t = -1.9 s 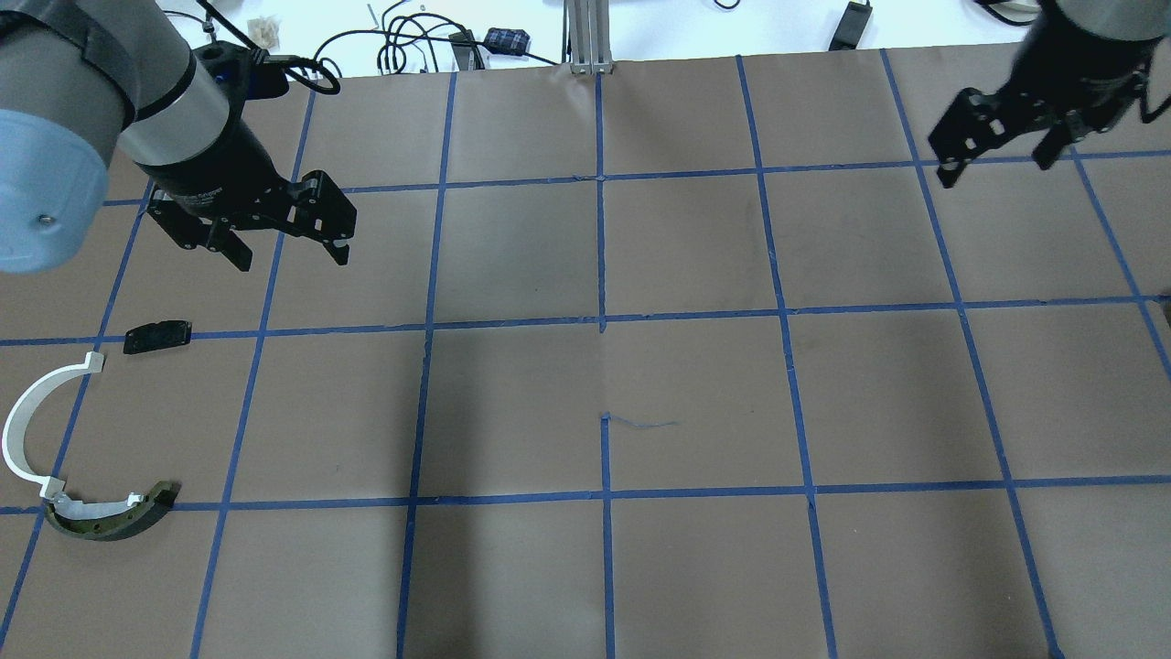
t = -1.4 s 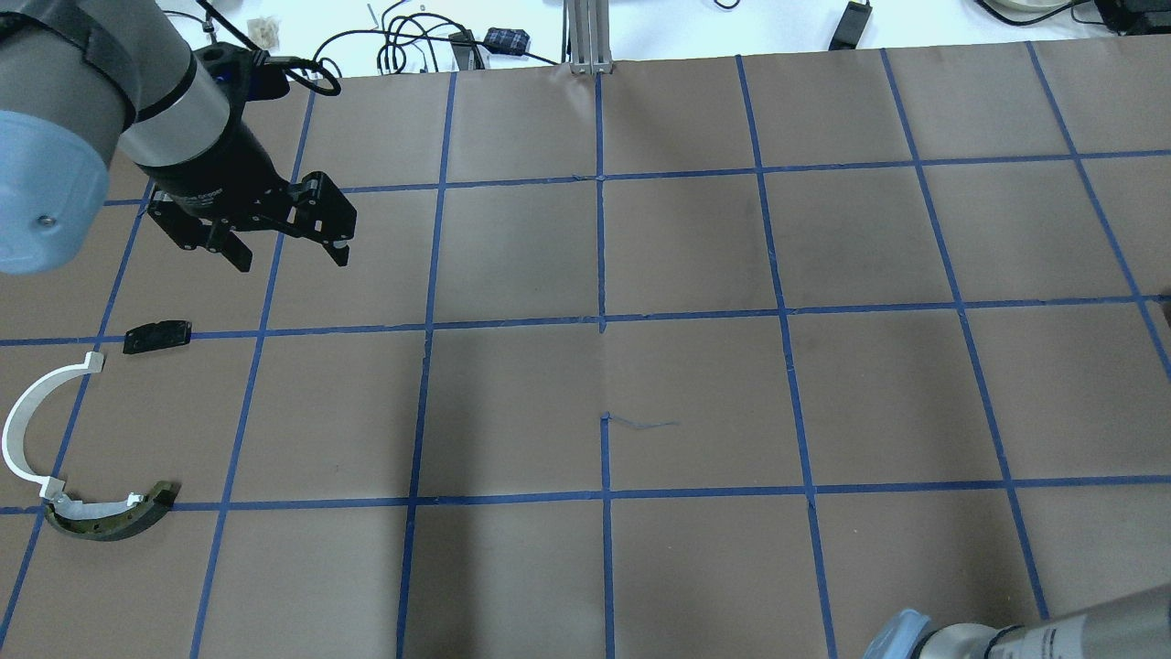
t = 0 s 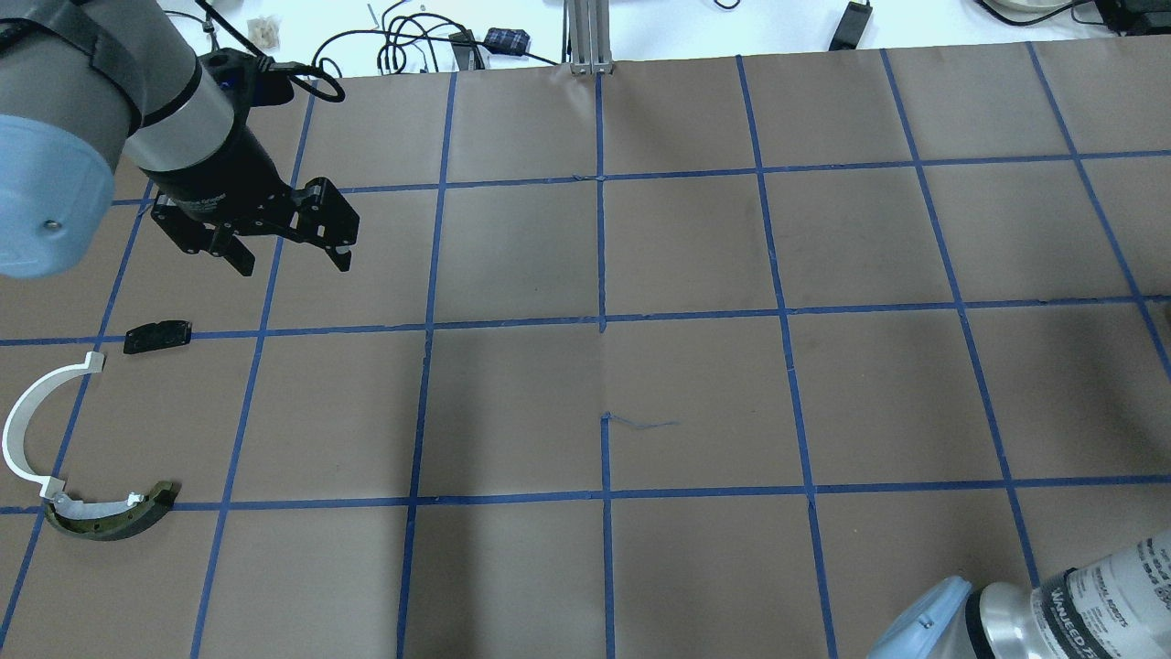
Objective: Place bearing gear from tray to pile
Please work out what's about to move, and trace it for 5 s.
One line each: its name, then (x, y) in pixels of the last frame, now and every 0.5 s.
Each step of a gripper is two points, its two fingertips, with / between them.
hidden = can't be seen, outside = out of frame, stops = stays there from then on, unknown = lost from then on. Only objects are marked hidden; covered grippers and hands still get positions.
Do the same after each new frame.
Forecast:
small black bearing gear: hidden hidden hidden hidden hidden (819, 299) (672, 332) (617, 354) (562, 377) stops
robot's left gripper: (256, 269)/(345, 264) (256, 269)/(344, 265) (256, 269)/(345, 265) (257, 270)/(345, 265) (256, 270)/(345, 266) (257, 270)/(345, 265) (256, 268)/(344, 263) (258, 269)/(345, 264) (263, 261)/(349, 255) (357, 297)/(438, 286) (459, 327)/(531, 311)
robot's right gripper: outside outside outside outside (1104, 261)/(1114, 257) (833, 291)/(843, 287) (605, 364)/(614, 360) (562, 393)/(574, 388) (648, 315)/(709, 290) (919, 269)/(985, 235) outside

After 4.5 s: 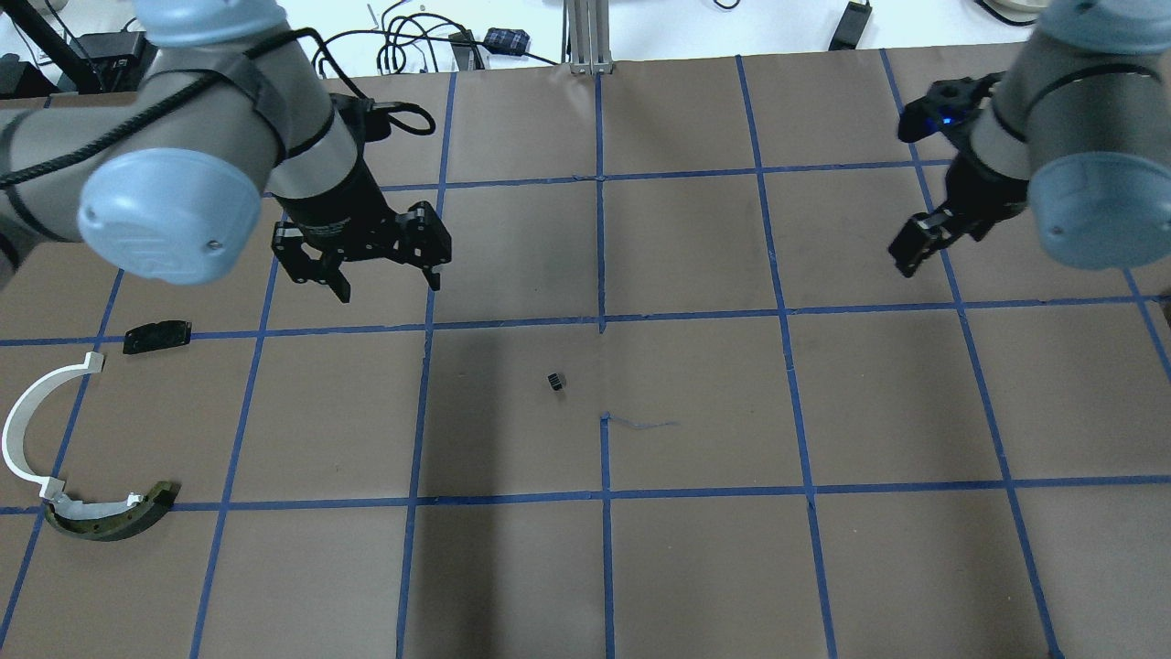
small black bearing gear: (554, 381) (554, 381) (554, 381) (554, 381) (554, 380) (542, 368) (410, 315) (199, 315) (92, 380) (71, 403) (81, 407)
robot's left gripper: (352, 296)/(434, 284) (456, 326)/(528, 310) (508, 358)/(574, 344) (523, 379)/(583, 369) (533, 384)/(576, 377) (544, 373)/(554, 371) (413, 305)/(424, 304) (195, 313)/(207, 313) (78, 395)/(90, 393) (63, 405)/(74, 403) (78, 408)/(94, 406)
robot's right gripper: (909, 270)/(975, 236) outside outside outside outside outside outside outside outside outside (1060, 254)/(1079, 243)

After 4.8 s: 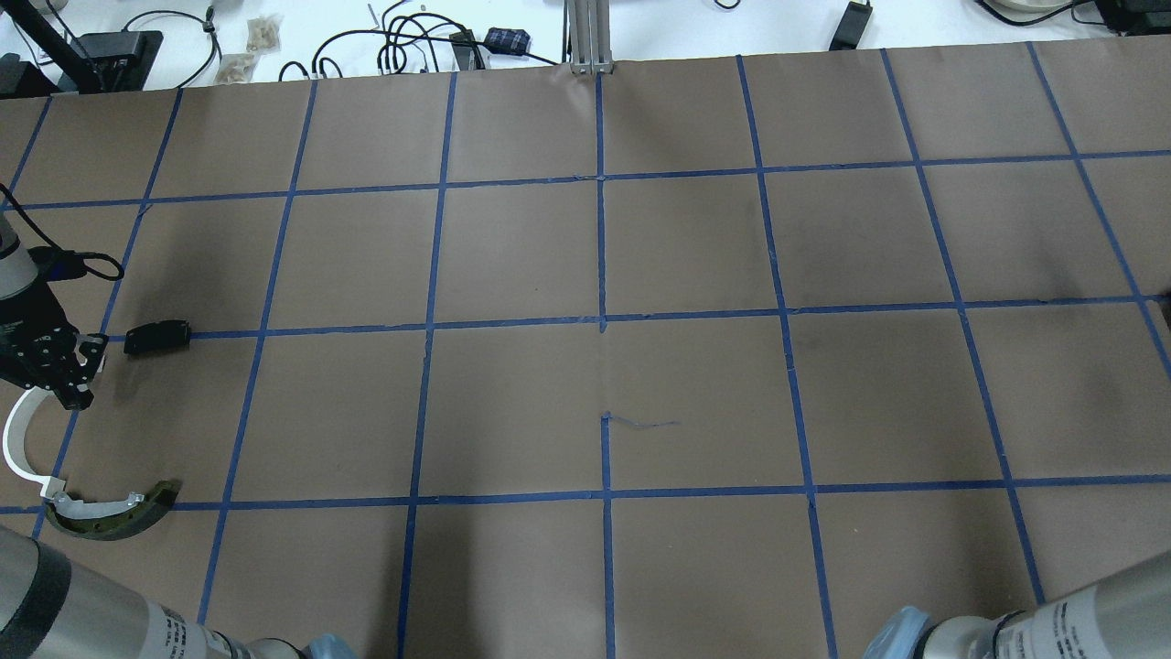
small black bearing gear: hidden hidden (647, 313) (574, 368) (574, 368) (574, 368) (574, 368) (574, 368) (574, 368) (573, 366) (503, 331)
robot's left gripper: (74, 406)/(85, 404) (65, 407)/(111, 401) (71, 379)/(143, 374) (116, 302)/(186, 298) (235, 252)/(303, 244) (404, 250)/(471, 249) (513, 316)/(579, 312) (540, 357)/(604, 352) (552, 368)/(607, 366) (571, 373)/(587, 373) (517, 338)/(534, 337)
robot's right gripper: outside (907, 248)/(927, 241) (651, 319)/(672, 318) (582, 375)/(603, 375) (612, 318)/(668, 315) (789, 232)/(867, 220) (913, 194)/(1010, 174) (845, 210)/(950, 197) (815, 198)/(910, 184) (812, 194)/(906, 180) (821, 194)/(918, 180)

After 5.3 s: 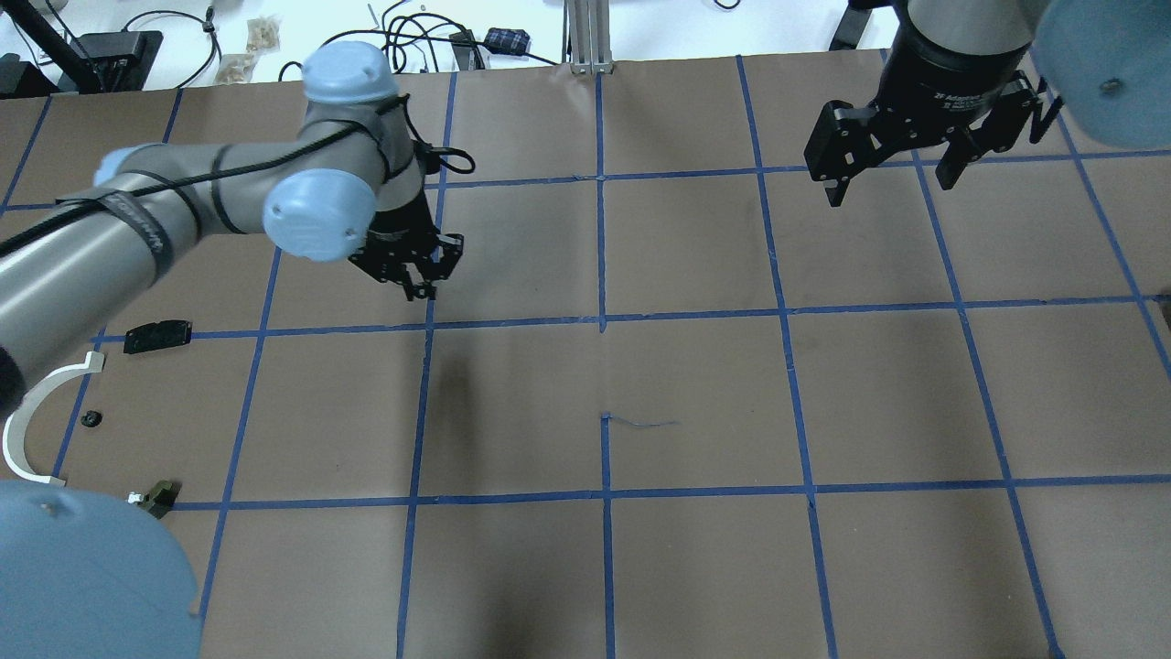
small black bearing gear: (421, 293) (213, 316) (125, 348) (104, 386) (102, 400) (105, 406) stops
robot's left gripper: (415, 298)/(433, 297) (193, 298)/(210, 299) (108, 366)/(124, 365) (97, 396)/(114, 394) (90, 407)/(107, 405) (75, 409)/(117, 403) (55, 379)/(122, 370) (110, 268)/(184, 262) (194, 219)/(281, 215) (243, 238)/(333, 230) (234, 266)/(328, 262)
robot's right gripper: (836, 200)/(938, 183) (845, 235)/(950, 217) (839, 204)/(946, 190) (841, 215)/(950, 201) (853, 213)/(961, 199) (847, 175)/(953, 160) (841, 164)/(945, 149) (835, 181)/(937, 166) (833, 183)/(935, 169) (836, 177)/(938, 164) (837, 175)/(940, 160)

